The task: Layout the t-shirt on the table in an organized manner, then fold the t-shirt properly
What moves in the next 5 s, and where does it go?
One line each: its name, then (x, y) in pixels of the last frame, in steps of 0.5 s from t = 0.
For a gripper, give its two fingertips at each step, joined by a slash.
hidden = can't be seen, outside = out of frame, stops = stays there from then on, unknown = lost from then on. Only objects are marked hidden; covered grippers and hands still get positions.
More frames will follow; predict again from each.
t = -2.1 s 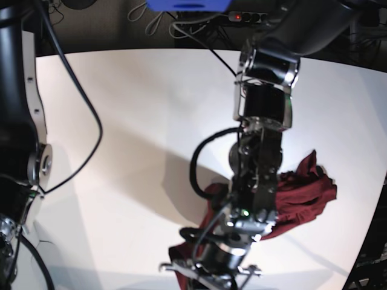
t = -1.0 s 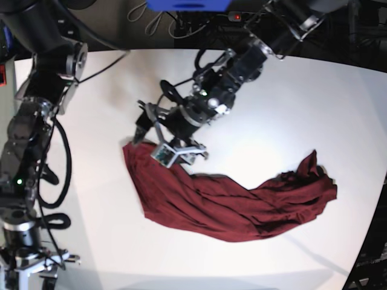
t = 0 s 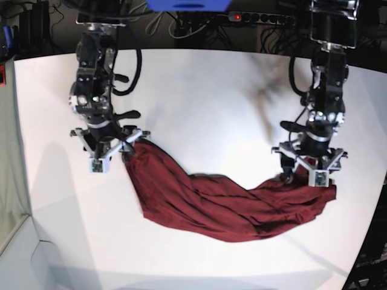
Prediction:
dark red t-shirt: (227, 200) (227, 200) (227, 200) (227, 200) (227, 200) (227, 200) (231, 201) (231, 203) (221, 200) (213, 193) (212, 189)
robot's left gripper: (311, 183)/(287, 181) (331, 170)/(307, 171) (330, 173)/(306, 174) (338, 161)/(316, 163) (349, 176)/(326, 179) (350, 173)/(328, 177) (347, 170)/(325, 174) (348, 170)/(326, 174) (344, 181)/(319, 185) (324, 212)/(299, 215) (277, 191)/(255, 189)
robot's right gripper: (128, 160)/(112, 159) (134, 150)/(112, 149) (135, 154)/(114, 152) (130, 153)/(110, 152) (128, 170)/(105, 170) (163, 149)/(142, 153) (147, 153)/(145, 153) (118, 229)/(116, 229) (114, 279)/(111, 279) (116, 209)/(114, 210) (114, 170)/(112, 170)

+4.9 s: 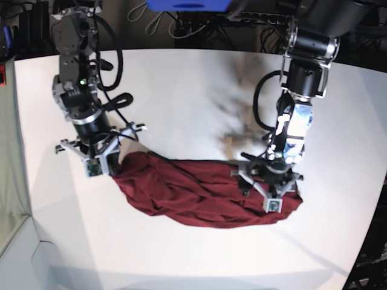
dark red t-shirt: (206, 192) (236, 177) (235, 171) (235, 171) (235, 171) (235, 171) (235, 171) (235, 171) (233, 174) (226, 185) (226, 184)
robot's left gripper: (269, 197)/(246, 195) (317, 183)/(295, 180) (325, 203)/(300, 202) (190, 236)/(167, 221) (166, 214)/(155, 190) (161, 198)/(159, 174) (168, 196)/(163, 173) (171, 189)/(165, 172) (165, 195)/(164, 194) (149, 245)/(148, 244) (152, 237)/(152, 236)
robot's right gripper: (115, 174)/(114, 174) (127, 154)/(125, 155) (169, 102)/(168, 103) (167, 88)/(156, 94) (166, 88)/(155, 94) (166, 88)/(155, 94) (166, 89)/(155, 95) (166, 91)/(155, 97) (166, 91)/(155, 97) (146, 110)/(135, 115) (122, 168)/(100, 169)

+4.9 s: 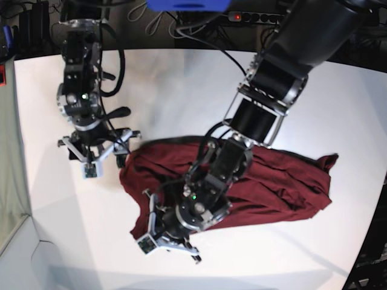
dark red t-shirt: (226, 184) (226, 184) (224, 185) (215, 191) (200, 204) (186, 221) (172, 238) (170, 242) (171, 242) (182, 239) (171, 231)
robot's left gripper: (150, 241)/(149, 240) (150, 238)/(150, 237) (150, 238)/(149, 237) (144, 253)/(143, 252) outside outside outside outside outside outside outside
robot's right gripper: (123, 166)/(99, 168) (130, 178)/(110, 178) (132, 173)/(112, 173) (118, 179)/(117, 179) (96, 254)/(94, 254) outside outside outside outside outside outside

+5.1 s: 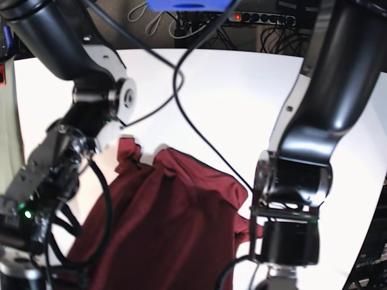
dark red t-shirt: (168, 230) (177, 235) (187, 239) (206, 231) (196, 224) (170, 211) (155, 202) (154, 201) (158, 196) (159, 195) (163, 189)
robot's left gripper: outside outside outside outside outside outside outside outside (116, 283)/(115, 282) (129, 279)/(122, 274) outside/(155, 289)
robot's right gripper: outside outside outside outside outside (93, 249)/(91, 249) (56, 214)/(54, 213) (56, 213)/(55, 212) (59, 200)/(58, 200) (61, 195)/(59, 195) (59, 196)/(58, 195)

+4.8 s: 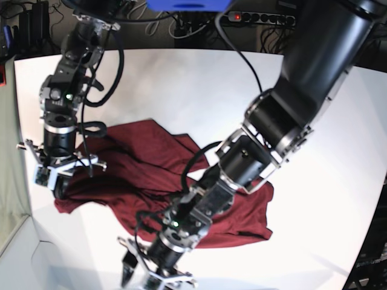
dark red t-shirt: (166, 189) (160, 188) (161, 187) (162, 187) (162, 187) (162, 187) (163, 186) (167, 179) (186, 175) (190, 174) (190, 173)
robot's left gripper: outside/(125, 285) (218, 274)/(197, 269) (240, 237)/(220, 232) (206, 190)/(185, 183) (202, 157)/(184, 152) (199, 156)/(180, 152) (185, 150)/(183, 150) (237, 174)/(235, 174) (295, 179)/(293, 179) (314, 150)/(302, 149) (350, 134)/(325, 138)
robot's right gripper: (60, 197)/(59, 197) (42, 187)/(41, 187) (34, 168)/(15, 155) (42, 166)/(22, 154) (43, 166)/(23, 154) (42, 157)/(22, 146) (42, 155)/(22, 143) (41, 157)/(21, 146) (44, 159)/(24, 148) (45, 158)/(24, 147) (78, 151)/(55, 144)

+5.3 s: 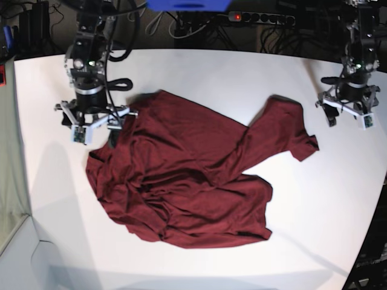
dark red t-shirt: (190, 173) (190, 173) (182, 166) (171, 157) (163, 162) stops
robot's left gripper: (352, 121)/(329, 127) (353, 124)/(331, 130) (354, 126)/(332, 132) (348, 130)/(325, 135) (336, 133)/(311, 133) (300, 131)/(274, 119) (301, 135)/(277, 123) (292, 131)/(292, 131) (288, 147)/(288, 147) (297, 132)/(283, 125) (308, 142)/(292, 133)
robot's right gripper: (116, 148)/(92, 145) (151, 121)/(127, 121) (126, 112)/(123, 112) (68, 124)/(66, 124) (41, 128)/(40, 127) stops

